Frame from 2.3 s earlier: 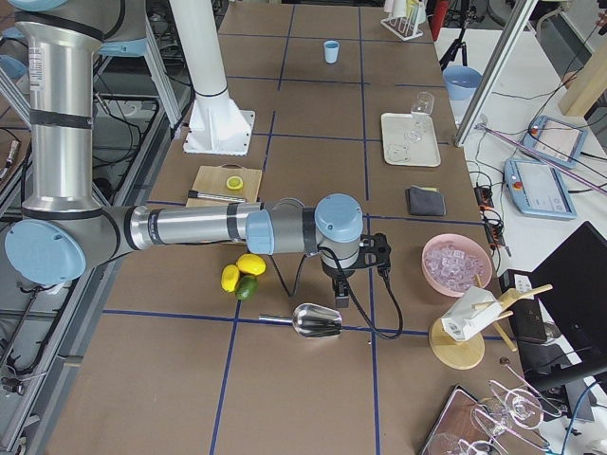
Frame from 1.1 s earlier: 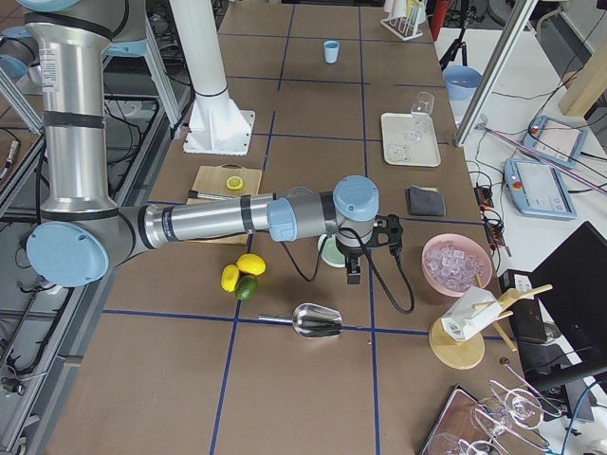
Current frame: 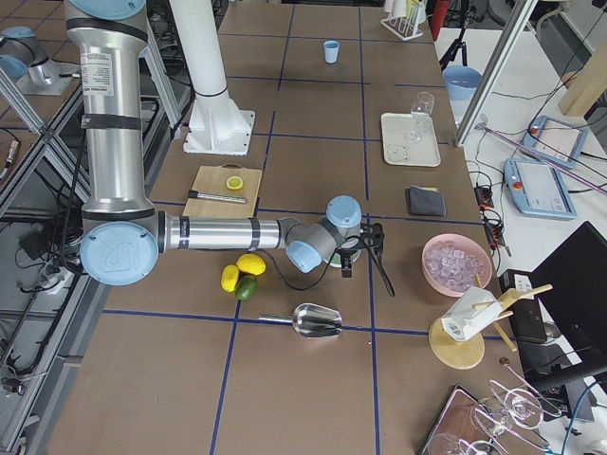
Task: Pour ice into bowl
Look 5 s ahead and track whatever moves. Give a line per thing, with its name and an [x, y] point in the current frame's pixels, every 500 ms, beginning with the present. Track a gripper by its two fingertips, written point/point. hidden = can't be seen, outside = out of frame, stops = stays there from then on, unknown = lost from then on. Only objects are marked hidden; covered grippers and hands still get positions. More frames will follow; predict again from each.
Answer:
pale green bowl: [339, 250] [339, 250] [340, 239] [342, 227] [349, 189] [349, 139] [340, 114] [332, 103] [330, 102] stops
robot's left gripper: outside outside/[345, 0] outside/[345, 4] [343, 9]/[341, 15] [330, 24]/[329, 30] [323, 35]/[322, 43] [320, 40]/[319, 48] [326, 44]/[326, 53] [331, 47]/[331, 56] [332, 52]/[332, 62] [334, 52]/[334, 60]
robot's right gripper: [347, 246]/[347, 272] [343, 253]/[343, 277] [340, 258]/[341, 268] [340, 248]/[340, 250] [347, 201]/[347, 202] [343, 148]/[343, 149] [331, 122]/[331, 123] [327, 114]/[327, 115] [326, 113]/[326, 114] stops

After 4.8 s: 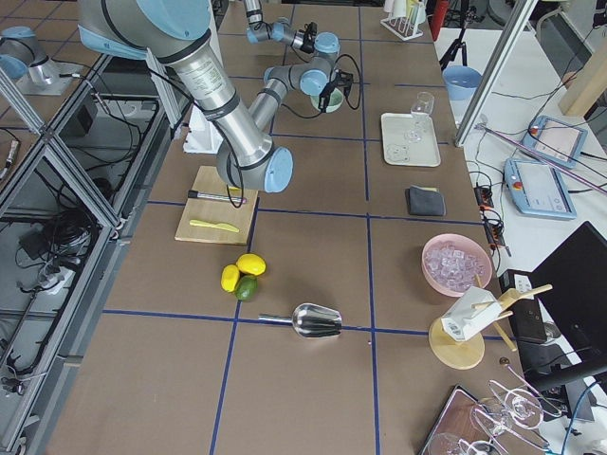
light blue cup: [331, 51] [334, 45] [336, 40] [337, 37] [338, 37] [339, 42] [337, 51] [333, 61] [330, 68] stops
robot's left gripper: [333, 52]/[333, 61] [336, 48]/[335, 55] [339, 41]/[338, 47] [341, 38]/[339, 46] [343, 35]/[340, 45] [345, 40]/[342, 52] [340, 49]/[337, 63] [337, 57]/[333, 72] [338, 60]/[334, 72] stops
robot's right gripper: [323, 111]/[323, 112] [322, 111]/[322, 112] [326, 111]/[326, 112] [328, 101]/[327, 110] [336, 102]/[333, 119] [340, 121]/[339, 140] [340, 131]/[341, 150] stops

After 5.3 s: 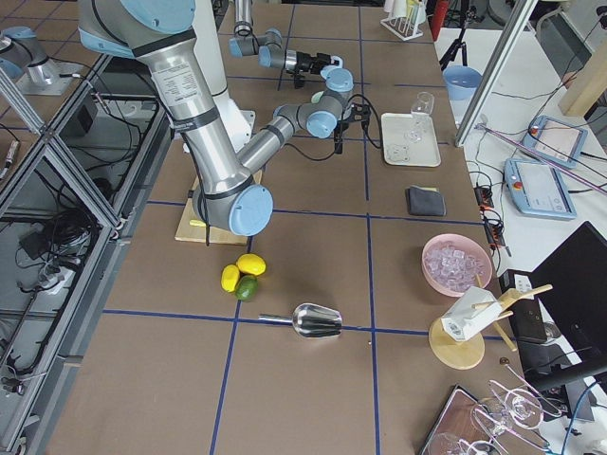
light blue cup: [332, 68] [332, 69] [331, 70] [331, 70] [331, 70] [332, 67] [338, 55] [342, 48] [345, 41] stops
robot's left gripper: [339, 64]/[335, 70] [339, 61]/[335, 68] [340, 60]/[334, 70] [341, 63]/[333, 75] [338, 64]/[331, 78] [330, 68]/[325, 80] [340, 55]/[338, 66] [349, 41]/[349, 53] stops
robot's right gripper: [340, 133]/[339, 152] [339, 132]/[338, 151] [338, 130]/[336, 149] [337, 126]/[336, 146] [334, 120]/[331, 140] [330, 117]/[327, 136] [329, 112]/[326, 130] [329, 105]/[325, 122] [325, 104]/[322, 120] [323, 111]/[321, 119] [327, 109]/[327, 110]

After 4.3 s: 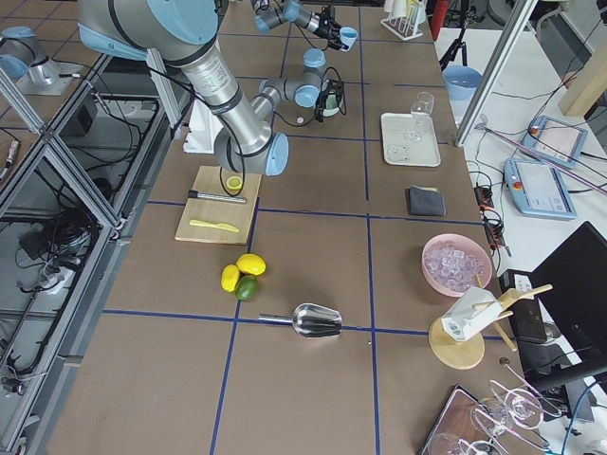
light blue cup: [347, 38] [347, 40] [345, 42] [342, 41] [338, 44] [334, 48] stops
pale green bowl: [327, 103] [328, 99] [330, 99] [333, 109] [332, 122] [331, 134] [332, 141] [330, 152] [325, 168] [324, 193] [324, 222]
robot's left gripper: [348, 38]/[348, 49] [348, 40]/[348, 50] [348, 41]/[348, 50] [345, 38]/[346, 45] [338, 46]/[339, 54] [336, 49]/[336, 56] [335, 46]/[335, 56] [334, 36]/[335, 47] [341, 22]/[341, 34] [361, 8]/[358, 23] outside/[373, 9]
robot's right gripper: [324, 107]/[321, 121] [324, 111]/[324, 113] [331, 105]/[331, 106] [332, 118]/[332, 119] [332, 137]/[332, 138] [331, 147]/[331, 148] [334, 156]/[334, 157] [332, 161]/[332, 162] [326, 175]/[326, 176] [325, 207]/[325, 208] [328, 242]/[329, 243]

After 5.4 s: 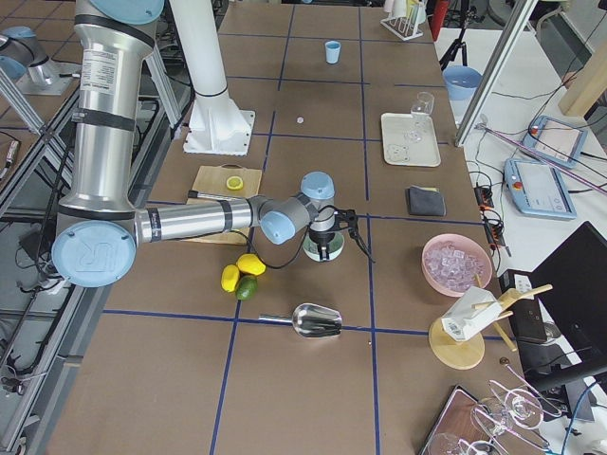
robot's left gripper: outside/[374, 7] outside/[374, 6] outside outside outside stops
robot's right gripper: [324, 257]/[325, 260] [333, 260]/[339, 280] [342, 268]/[354, 295] [335, 272]/[343, 304] [335, 277]/[342, 310] [327, 285]/[332, 318] [324, 292]/[328, 326] [325, 294]/[327, 328] [329, 292]/[330, 326] stops

